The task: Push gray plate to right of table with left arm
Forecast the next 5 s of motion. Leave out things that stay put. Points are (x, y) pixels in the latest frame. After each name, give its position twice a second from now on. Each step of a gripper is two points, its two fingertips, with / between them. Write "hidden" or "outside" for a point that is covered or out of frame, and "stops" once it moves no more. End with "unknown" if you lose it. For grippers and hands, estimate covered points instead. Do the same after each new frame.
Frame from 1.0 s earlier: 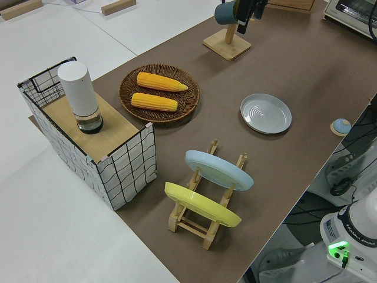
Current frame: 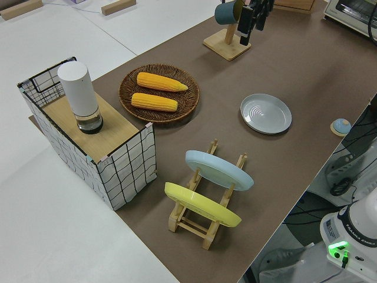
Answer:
gray plate: (266, 114) (266, 114) (266, 114) (266, 114) (265, 113) (264, 112) (270, 99) (281, 87) (294, 74) (299, 68) (300, 66)
black robot gripper: (243, 44)/(259, 29) (247, 81)/(261, 66) (252, 117)/(264, 102) (249, 132)/(260, 117) (249, 133)/(257, 122) (252, 128)/(254, 125) (263, 116)/(266, 113) (277, 103)/(279, 101) (292, 90)/(294, 88) (298, 84)/(300, 82) (299, 82)/(303, 77)

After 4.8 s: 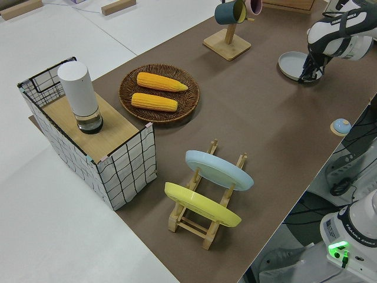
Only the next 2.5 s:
black robot gripper: (300, 82)/(302, 80) (298, 83)/(304, 74) (282, 79)/(291, 66) (265, 67)/(278, 54) (253, 50)/(269, 37) (241, 34)/(261, 21)

